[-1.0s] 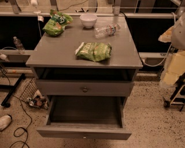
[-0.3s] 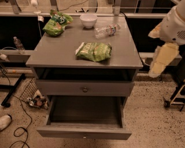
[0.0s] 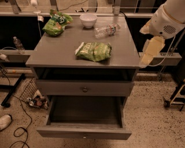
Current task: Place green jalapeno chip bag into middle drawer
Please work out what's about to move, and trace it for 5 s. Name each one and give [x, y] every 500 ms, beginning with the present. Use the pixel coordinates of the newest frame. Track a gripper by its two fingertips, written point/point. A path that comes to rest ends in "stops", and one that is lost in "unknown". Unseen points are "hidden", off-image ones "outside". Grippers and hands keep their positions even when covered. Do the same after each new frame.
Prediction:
green jalapeno chip bag: [94, 52] [94, 52] [94, 52] [94, 52] [94, 52] [96, 52] [104, 51] [111, 51] [114, 60] [116, 68] [118, 76]
robot gripper with yellow fingers: [142, 66]/[140, 32] [133, 65]/[134, 32] [112, 59]/[118, 32] [101, 61]/[108, 35] [97, 61]/[104, 40] [100, 58]/[105, 44] [108, 53]/[111, 48] [116, 52]/[118, 47] [119, 59]/[121, 55] [121, 68]/[123, 63] [123, 76]/[125, 71]

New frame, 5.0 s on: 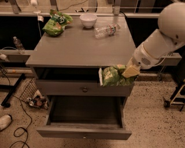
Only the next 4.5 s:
green jalapeno chip bag: [118, 76] [124, 90] [125, 100] [124, 101] [122, 105] [117, 108] [112, 109] [110, 110] [108, 111] [108, 111]
robot gripper with yellow fingers: [123, 76]/[125, 71] [129, 92]/[131, 87] [130, 102]/[132, 98] [129, 103]/[130, 99] [127, 107]/[129, 103] [121, 110]/[123, 106] [116, 112]/[117, 108] [114, 112]/[115, 109] [112, 113]/[113, 110] [112, 113]/[113, 110]

